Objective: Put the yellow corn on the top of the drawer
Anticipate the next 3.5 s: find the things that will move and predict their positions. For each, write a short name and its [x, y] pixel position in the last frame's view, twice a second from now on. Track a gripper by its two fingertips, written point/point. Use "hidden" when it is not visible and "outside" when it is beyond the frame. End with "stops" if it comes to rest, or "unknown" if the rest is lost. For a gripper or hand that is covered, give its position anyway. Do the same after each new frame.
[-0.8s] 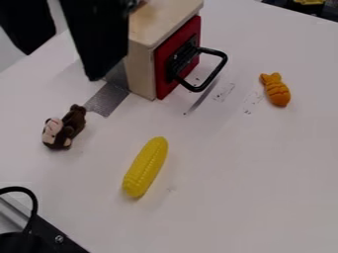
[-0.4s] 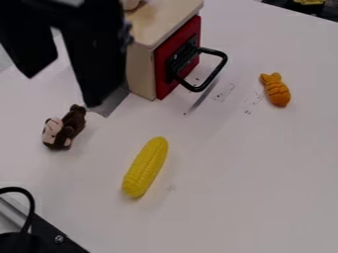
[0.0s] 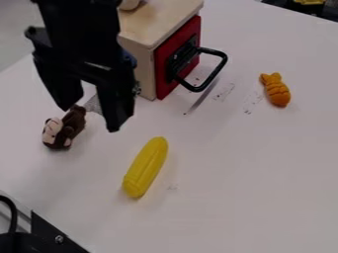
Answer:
yellow toy corn: [146, 167] [146, 167] [146, 168] [147, 118] [149, 68] [143, 9] [126, 0] [122, 16]
black robot gripper: [66, 110]/[112, 132] [96, 153]/[137, 170] [122, 183]/[161, 201] [127, 129]/[165, 145] [132, 75]/[169, 89] [126, 12]/[160, 24] [106, 0]/[138, 10] [105, 21]/[135, 33]

